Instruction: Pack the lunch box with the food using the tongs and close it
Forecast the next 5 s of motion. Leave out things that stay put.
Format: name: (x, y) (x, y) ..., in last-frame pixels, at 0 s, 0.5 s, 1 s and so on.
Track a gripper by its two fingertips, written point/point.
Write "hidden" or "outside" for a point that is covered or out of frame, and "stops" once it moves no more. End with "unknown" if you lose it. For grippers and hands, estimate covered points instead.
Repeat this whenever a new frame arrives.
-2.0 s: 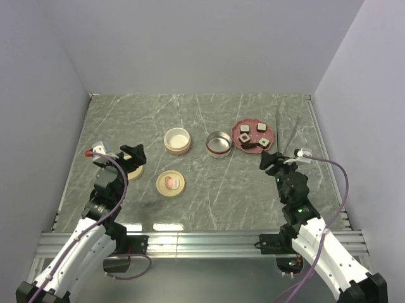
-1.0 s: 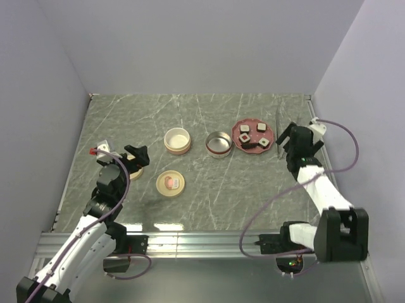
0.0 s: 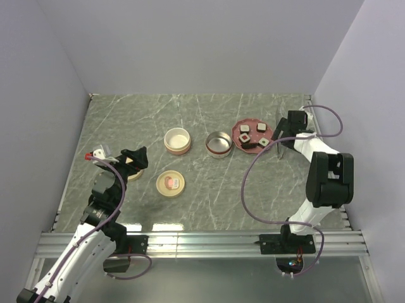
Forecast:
metal tongs: (285, 131) (285, 131) (285, 131) (286, 132) (286, 132) (286, 133) (282, 135) (275, 142) (266, 150) (265, 153) (264, 157)
robot's right gripper: (278, 139)/(295, 147) (276, 140)/(293, 148) (277, 138)/(294, 145) (277, 139)/(292, 144) (279, 142)/(287, 145) (282, 145)/(287, 147) (274, 147)/(279, 149) (271, 150)/(276, 151) (265, 158)/(271, 160) (262, 162)/(271, 164) (263, 167)/(272, 169)

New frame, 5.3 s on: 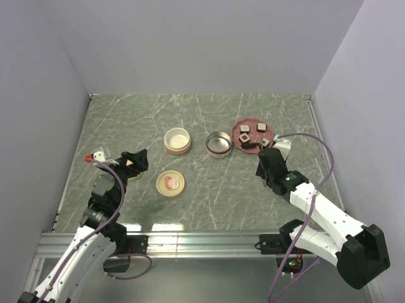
robot's right gripper: (262, 167)/(271, 169) (260, 165)/(269, 167) (259, 162)/(268, 164) (258, 163)/(268, 165) (258, 165)/(268, 166) (255, 163)/(265, 165) (255, 159)/(265, 160) (257, 159)/(267, 160) (261, 159)/(268, 160) (262, 158)/(269, 159) (267, 154)/(271, 155)

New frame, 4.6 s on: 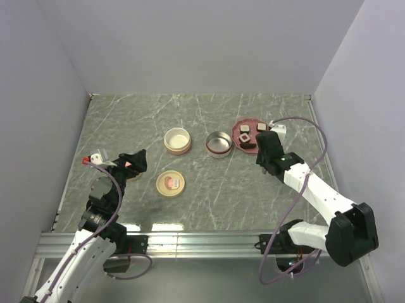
metal tongs: (265, 152) (265, 152) (265, 152) (264, 152) (262, 153) (262, 153) (262, 153) (262, 151) (260, 146) (243, 147) (233, 148)
sushi roll with green centre: hidden hidden (261, 142) (261, 142) hidden hidden hidden hidden (259, 133) (239, 133) (229, 135)
robot's right gripper: (263, 157)/(269, 158) (267, 154)/(271, 155) (264, 157)/(268, 158) (261, 156)/(268, 157) (259, 160)/(268, 160) (258, 159)/(267, 160) (259, 161)/(265, 161) (261, 156)/(267, 157) (257, 153)/(264, 153) (241, 155)/(248, 154) (232, 159)/(239, 157)

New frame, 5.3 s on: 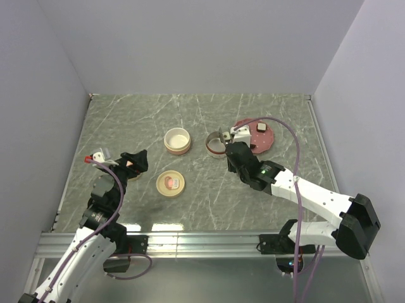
metal tongs: (230, 149) (228, 149) (225, 150) (225, 149) (233, 145) (249, 143) (258, 144) (259, 142) (260, 139) stops
sushi roll with green centre: (227, 136) (224, 137) (220, 139) (216, 145) stops
robot's right gripper: (231, 158)/(237, 157) (228, 159)/(234, 157) (226, 158)/(233, 157) (226, 158)/(233, 157) (232, 152)/(239, 151) (252, 147)/(261, 148) (256, 149)/(265, 150) (256, 147)/(266, 148) (255, 145)/(263, 146) (257, 145)/(262, 146) (259, 139)/(265, 140)

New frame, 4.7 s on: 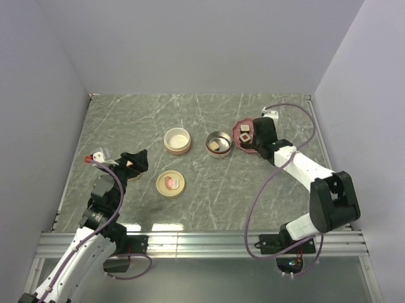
metal tongs: (262, 136) (259, 136) (243, 137) (217, 140) (196, 142) (188, 145) (188, 148) (188, 149) (190, 148) (208, 145) (237, 143)
sushi roll with pale centre: hidden (256, 122) (238, 124) (209, 128) (186, 130) (179, 134) (179, 137) (180, 140) stops
robot's right gripper: (258, 142)/(264, 143) (258, 141)/(264, 142) (242, 145)/(248, 145) (220, 151)/(226, 149) (196, 150)/(202, 147) (188, 152)/(194, 149) (189, 155)/(195, 152) (189, 156)/(196, 153) (188, 155)/(196, 151) (209, 152)/(217, 150) (237, 151)/(246, 150)

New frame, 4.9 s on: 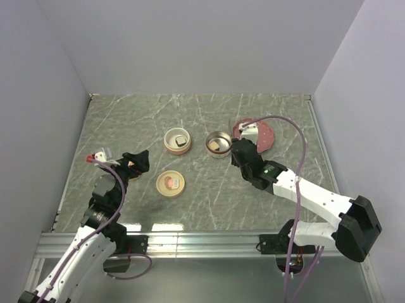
metal tongs: (237, 143) (241, 144) (244, 144) (244, 142) (245, 140) (246, 138) (243, 138) (231, 145) (225, 153) (223, 155) (222, 152)
sushi roll with pale centre: hidden hidden (244, 129) (244, 129) (244, 128) (245, 125) (239, 125) (224, 131) (219, 139) (217, 141) (221, 138)
robot's right gripper: (236, 151)/(245, 151) (244, 151)/(254, 151) (243, 152)/(253, 152) (244, 147)/(254, 147) (244, 146)/(251, 146) (244, 144)/(251, 144) (247, 144)/(253, 144) (230, 155)/(237, 153) (225, 163)/(231, 161) (223, 163)/(229, 162) (221, 161)/(230, 159)

